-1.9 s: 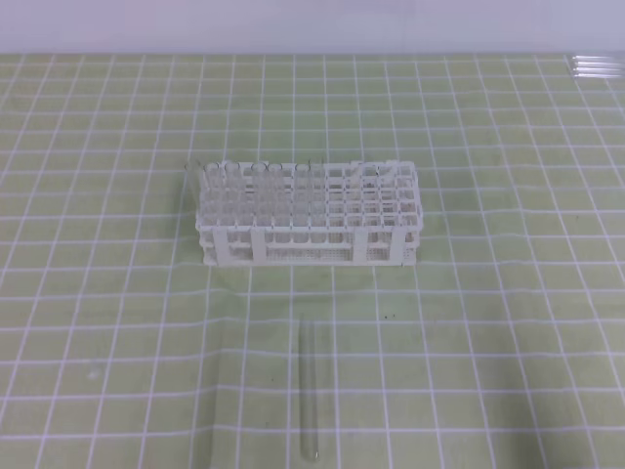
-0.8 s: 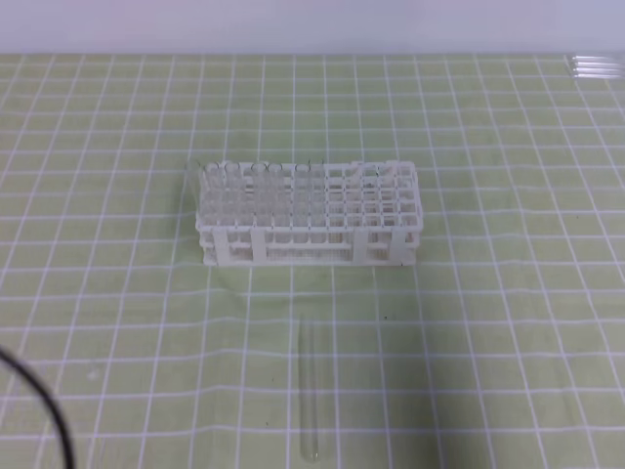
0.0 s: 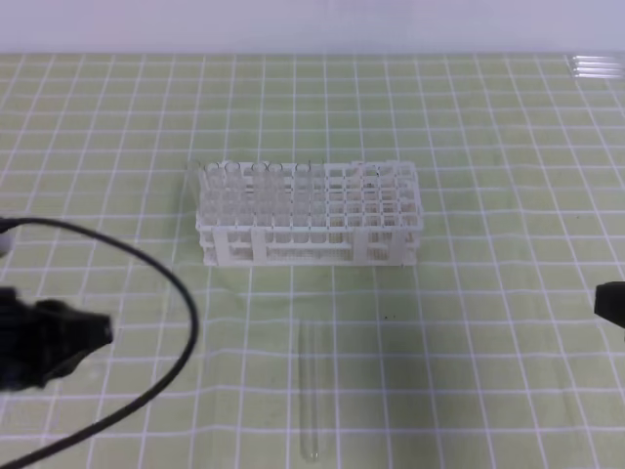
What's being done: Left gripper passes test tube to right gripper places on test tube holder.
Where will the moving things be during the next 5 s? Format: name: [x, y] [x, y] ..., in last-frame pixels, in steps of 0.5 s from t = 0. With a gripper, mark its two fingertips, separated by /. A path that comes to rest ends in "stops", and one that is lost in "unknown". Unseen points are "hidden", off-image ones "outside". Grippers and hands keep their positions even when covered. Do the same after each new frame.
clear glass test tube: [309, 389] [309, 389] [309, 389] [309, 389] [309, 389] [309, 389] [309, 389] [309, 373] [310, 358] [330, 293] [276, 274]
left gripper: [107, 320]/[109, 337] [264, 327]/[275, 343] [314, 377]/[367, 393] [298, 383]/[359, 403] [280, 392]/[350, 408] [278, 403]/[340, 415] [285, 415]/[330, 422] [289, 405]/[323, 412] [293, 395]/[315, 403] [303, 337]/[320, 352] [254, 319]/[273, 335]
right gripper: [596, 309]/[599, 288] [584, 311]/[586, 292] [593, 313]/[595, 293] [597, 317]/[599, 297] [597, 317]/[599, 297] [596, 318]/[598, 298] [596, 320]/[598, 300] [596, 321]/[597, 302] [596, 323]/[597, 303] [589, 303]/[591, 283] [512, 269]/[514, 249]

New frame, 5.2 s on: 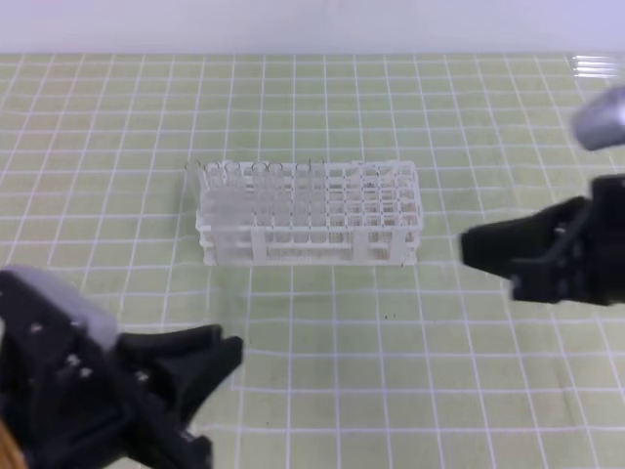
clear glass test tube: [231, 287] [161, 235] [154, 216] [161, 228] [158, 229] [161, 246] [177, 276] [180, 281] [182, 280] stops
left gripper: [217, 330]/[238, 344] [160, 280]/[185, 292] [158, 263]/[183, 275] [158, 271]/[183, 284] [160, 272]/[185, 285] [168, 288]/[192, 303] [183, 315]/[206, 333] [187, 320]/[210, 339] stops
right gripper: [463, 254]/[466, 235] [375, 195]/[381, 178] [337, 177]/[347, 162] [308, 217]/[327, 195] [215, 209]/[269, 161] [158, 212]/[219, 159] [147, 243]/[204, 186] [141, 250]/[199, 197] [129, 233]/[189, 182] [123, 227]/[182, 178] [124, 227]/[174, 184]

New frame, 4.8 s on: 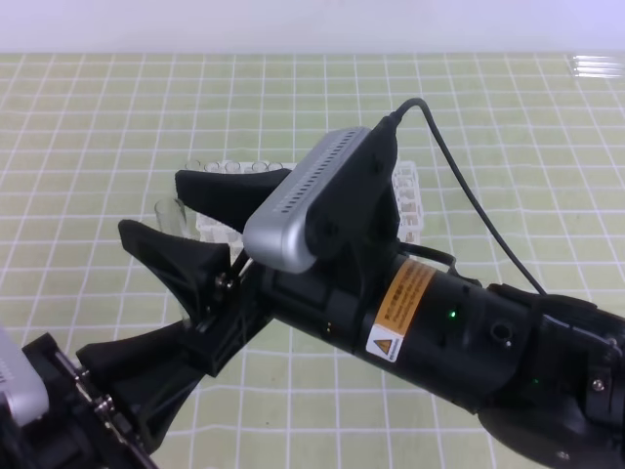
clear glass test tube: [183, 278] [186, 276] [189, 274] [196, 273] [205, 272] [234, 267] [264, 262] [293, 257] [293, 256] [293, 249] [323, 203]
left gripper: [188, 323]/[211, 342] [190, 322]/[211, 341] [191, 321]/[212, 340] [190, 319]/[215, 350] [187, 317]/[221, 367] [145, 343]/[174, 383] [102, 369]/[126, 398] [59, 395]/[79, 413] [47, 397]/[67, 415] [44, 398]/[62, 415] [43, 398]/[61, 415]
right gripper: [122, 229]/[179, 181] [126, 225]/[168, 189] [129, 222]/[158, 197] [137, 220]/[160, 200] [148, 218]/[170, 198] [177, 212]/[199, 193] [206, 206]/[227, 187] [235, 200]/[256, 182] [235, 198]/[255, 180] [235, 191]/[256, 172] [273, 141]/[294, 125]

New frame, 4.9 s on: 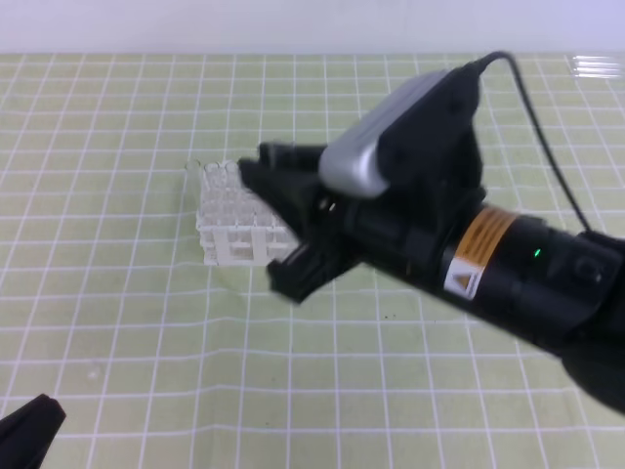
clear glass test tube: [298, 227] [425, 110] [414, 102] [380, 132] [342, 140] [337, 161] [336, 167] [335, 173] [334, 179] [339, 204] [339, 204]
right gripper: [242, 167]/[263, 149] [397, 36]/[420, 25] [399, 29]/[422, 20] [367, 66]/[388, 58] [324, 78]/[343, 68] [316, 104]/[334, 96] [315, 111]/[332, 103] [313, 119]/[330, 110] [311, 126]/[328, 117] [318, 122]/[342, 111] [369, 99]/[395, 85]

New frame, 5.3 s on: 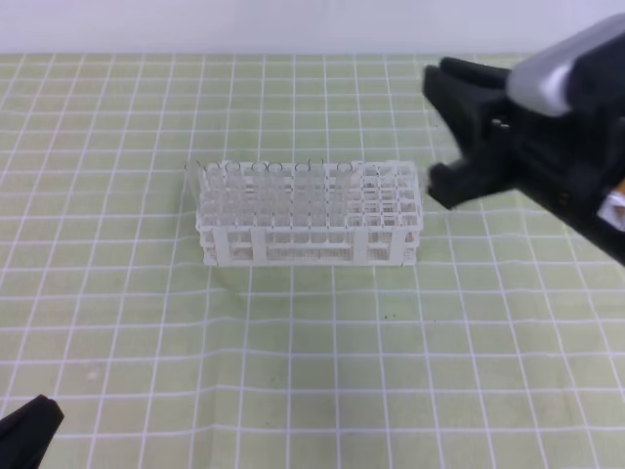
right gripper: [428, 72]/[445, 63] [559, 215]/[574, 196] [564, 301]/[577, 286] outside outside outside outside outside outside outside outside

